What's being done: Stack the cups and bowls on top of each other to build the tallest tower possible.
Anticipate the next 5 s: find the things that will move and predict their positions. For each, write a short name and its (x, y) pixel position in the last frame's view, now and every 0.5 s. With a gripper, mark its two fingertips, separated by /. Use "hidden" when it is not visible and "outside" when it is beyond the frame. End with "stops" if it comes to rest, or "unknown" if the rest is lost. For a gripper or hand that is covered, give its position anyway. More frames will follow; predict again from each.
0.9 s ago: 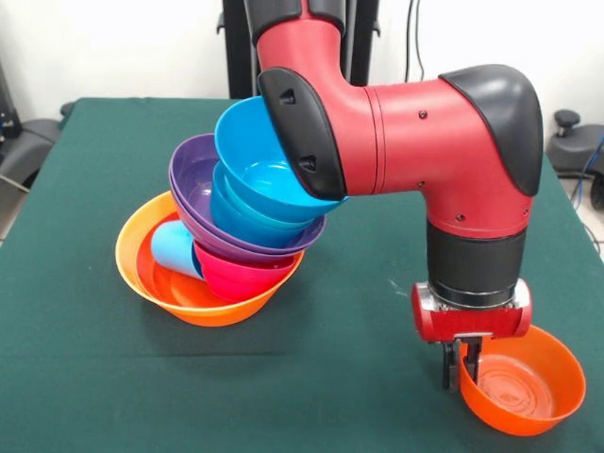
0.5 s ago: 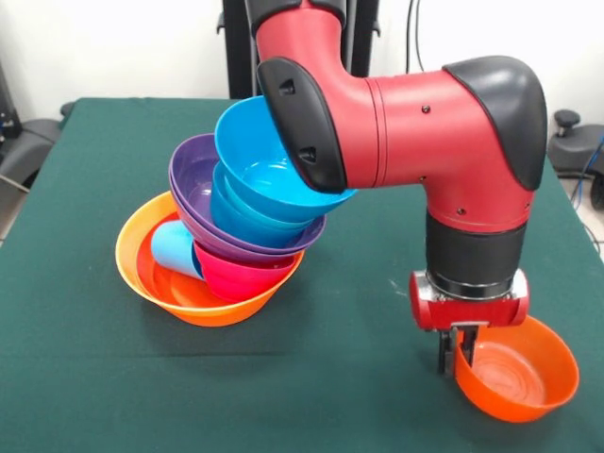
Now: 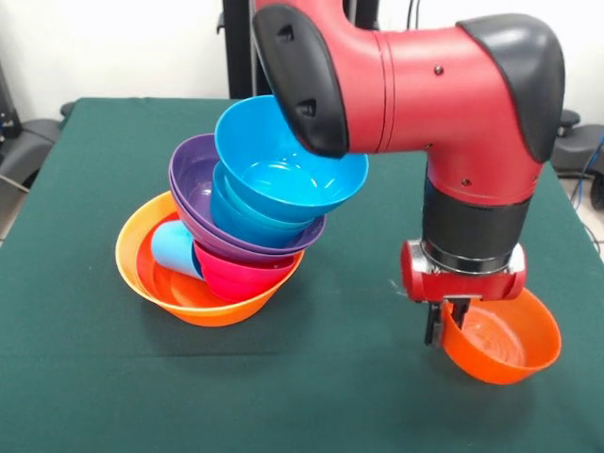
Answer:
small orange bowl: (500, 332) (490, 329) (484, 300) (462, 233) (414, 171) (373, 122) (357, 100) (333, 107) (297, 115) (279, 119) (280, 121)
gripper: (449, 348)/(449, 348) (431, 343)/(431, 343) (415, 318)/(415, 318) (392, 253)/(392, 253) (336, 192)/(336, 192) (295, 143)/(295, 143) (288, 124)/(288, 124) (270, 132)/(270, 132) (232, 139)/(232, 139) (217, 143)/(217, 143) (218, 145)/(218, 145)

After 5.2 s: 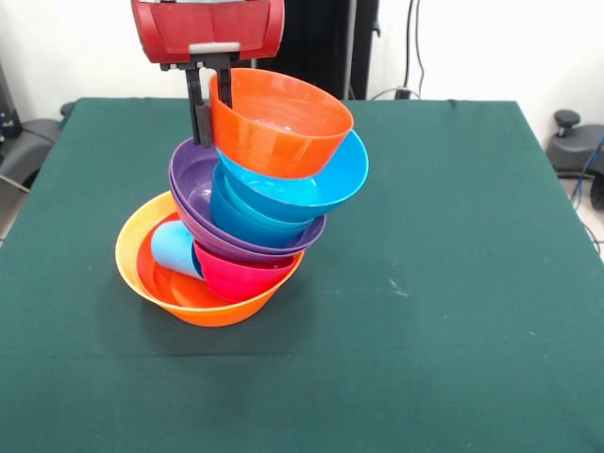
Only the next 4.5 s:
small orange bowl: (280, 122) (279, 130) (292, 146) (303, 147) (301, 151) (290, 170) stops
gripper: (220, 145)/(220, 145) (220, 153)/(220, 153) (240, 171)/(240, 171) (256, 169)/(256, 169) (258, 166)/(255, 167) (278, 159)/(237, 167) (274, 133)/(230, 140) (262, 93)/(216, 99) (263, 98)/(211, 104) unknown

